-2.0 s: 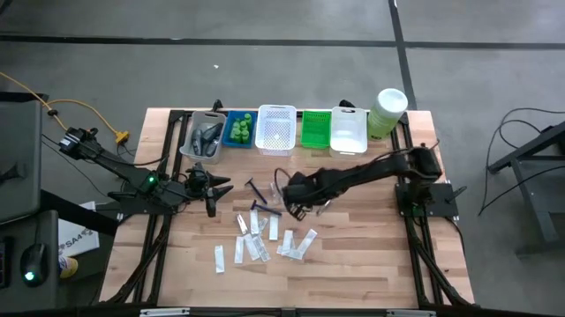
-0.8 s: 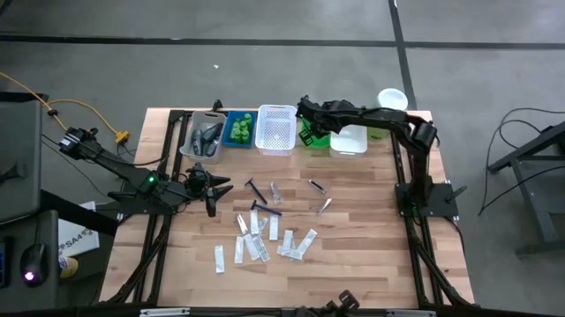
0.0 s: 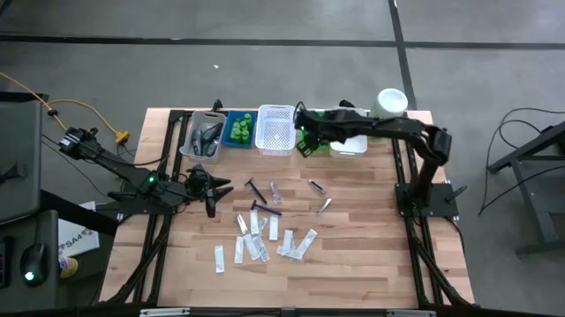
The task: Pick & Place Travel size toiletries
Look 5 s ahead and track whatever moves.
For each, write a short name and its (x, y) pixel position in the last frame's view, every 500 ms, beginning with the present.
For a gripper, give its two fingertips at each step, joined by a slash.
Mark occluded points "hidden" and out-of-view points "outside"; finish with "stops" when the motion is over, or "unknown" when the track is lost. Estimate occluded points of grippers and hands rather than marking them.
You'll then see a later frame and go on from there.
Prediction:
dark blue disposable razor: (256, 191) (256, 191) (256, 191) (256, 191) (256, 191) (258, 191) (257, 191) (261, 191) (264, 211) stops
robot's left gripper: (231, 181)/(234, 188) (240, 183)/(242, 190) (253, 181)/(251, 193) (255, 182)/(251, 192) (255, 183)/(250, 191) (249, 189)/(248, 192) (245, 190)/(245, 192) (253, 188)/(253, 189) (259, 189)/(258, 189) (261, 192)/(258, 200) (258, 190)/(257, 198)
robot's right gripper: (312, 140)/(318, 135) (304, 174)/(309, 167) (308, 183)/(312, 175) (310, 183)/(314, 175) (312, 184)/(316, 176) (312, 184)/(316, 176) (312, 186)/(316, 178) (316, 200)/(320, 192) (305, 207)/(309, 200) stops

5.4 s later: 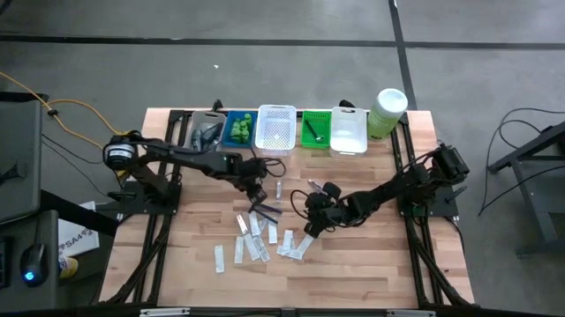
dark blue disposable razor: (267, 208) (267, 208) (266, 207) (261, 202) (266, 202) (270, 202) (275, 203) (276, 204) (278, 204) stops
robot's left gripper: (255, 186)/(259, 192) (253, 192)/(258, 197) (252, 195)/(257, 200) (252, 198)/(253, 199) (256, 197)/(257, 197) (268, 195)/(268, 195) (271, 196)/(271, 196) (272, 196)/(272, 196) (275, 197)/(275, 198) (274, 198)/(275, 199) (271, 192)/(274, 198)
robot's right gripper: (304, 210)/(308, 203) (304, 211)/(307, 203) (303, 211)/(307, 204) (303, 211)/(307, 204) (298, 214)/(302, 206) (280, 219)/(284, 209) (271, 211)/(276, 198) (267, 213)/(270, 200) (267, 209)/(268, 202) stops

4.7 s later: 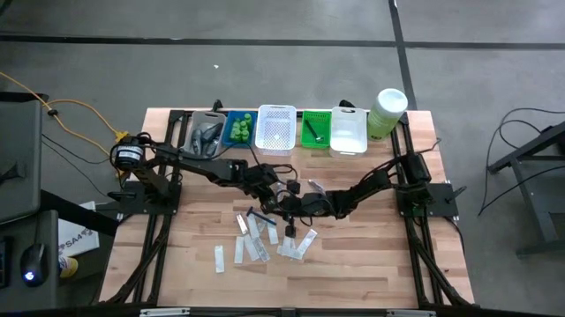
dark blue disposable razor: (278, 203) (284, 203) (305, 157) (318, 133) stops
robot's left gripper: (275, 197)/(276, 199) (261, 180)/(265, 187) (245, 180)/(249, 187) (245, 190)/(248, 197) (245, 191)/(248, 198) (245, 194)/(248, 201) (252, 202)/(250, 213) (259, 205)/(255, 219) (261, 208)/(257, 222) (260, 208)/(257, 220) (259, 213)/(258, 217)
robot's right gripper: (267, 209)/(268, 207) (274, 199)/(274, 197) (300, 146)/(301, 145) (311, 124)/(312, 122) (311, 122)/(314, 117) (307, 137)/(310, 133) (308, 168)/(310, 162) (305, 183)/(307, 178) (305, 188)/(306, 183) stops

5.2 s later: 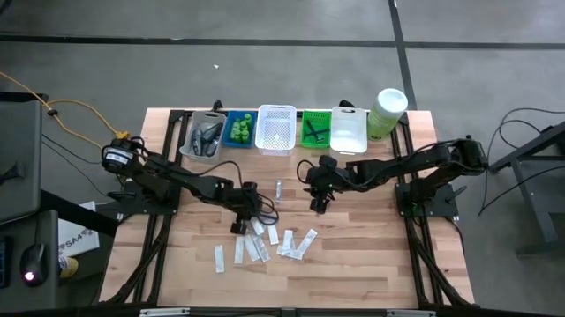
dark blue disposable razor: (263, 215) (266, 209) (267, 208) (269, 207) (270, 207) (274, 199) (280, 187) (286, 175) (303, 150) (314, 132) (313, 130)
robot's left gripper: (258, 214)/(258, 216) (261, 210)/(260, 212) (262, 207)/(261, 209) (266, 206)/(265, 208) (267, 206)/(266, 208) (266, 206)/(265, 208) (266, 203)/(264, 210) (252, 188)/(252, 200) (249, 190)/(250, 201) (250, 195)/(251, 206) (250, 195)/(251, 206)
robot's right gripper: (304, 189)/(305, 184) (298, 200)/(300, 194) (292, 209)/(293, 202) (278, 217)/(279, 202) (273, 211)/(275, 201) (274, 210)/(274, 208) (276, 211)/(276, 210) (292, 176)/(292, 175) (322, 132)/(323, 131) (319, 129)/(321, 128) (313, 132)/(320, 128)

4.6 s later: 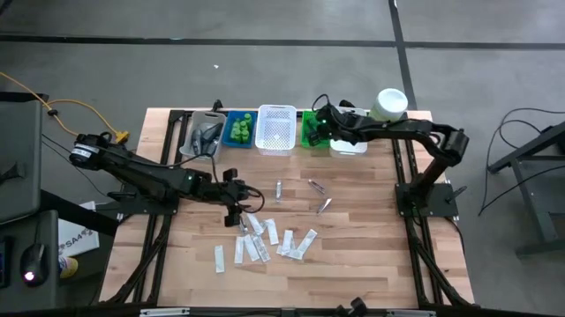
robot's left gripper: (250, 195)/(251, 206) (250, 195)/(251, 206) (251, 194)/(253, 205) (248, 201)/(250, 212) (247, 205)/(249, 217) (248, 206)/(249, 218) (248, 198)/(250, 209) (243, 196)/(245, 206) stops
robot's right gripper: (318, 129)/(321, 127) (312, 134)/(320, 130) (308, 159)/(314, 152) (307, 185)/(312, 177) (302, 205)/(306, 196) (290, 218)/(293, 209) (287, 224)/(290, 214) (289, 223)/(292, 214) (289, 216)/(292, 207) (300, 241)/(299, 231) (302, 243)/(304, 234)

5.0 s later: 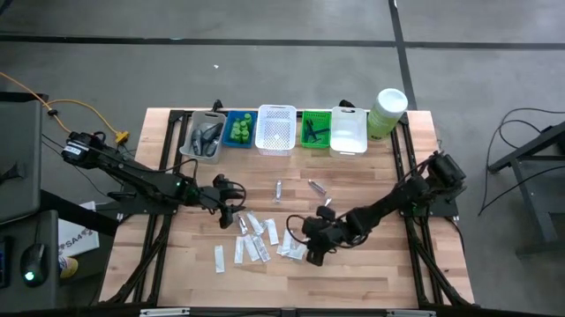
white sachet: (306, 242) (306, 242) (306, 242) (305, 241) (305, 240) hidden hidden (349, 138) stops
robot's left gripper: (244, 198)/(246, 208) (243, 198)/(245, 208) (243, 198)/(245, 208) (243, 198)/(245, 208) (243, 198)/(245, 208) (243, 198)/(245, 208) (243, 199)/(245, 208) (243, 200)/(245, 210) (243, 200)/(245, 210) (242, 200)/(244, 210) (236, 213)/(237, 222)
robot's right gripper: (302, 243)/(304, 234) (307, 245)/(309, 235) (307, 244)/(310, 232) (307, 243)/(310, 235) (310, 237)/(310, 237) (316, 207)/(316, 207) (346, 147)/(346, 147) (359, 132)/(360, 132) (352, 134)/(360, 129) (336, 160)/(342, 154) (323, 187)/(327, 180)

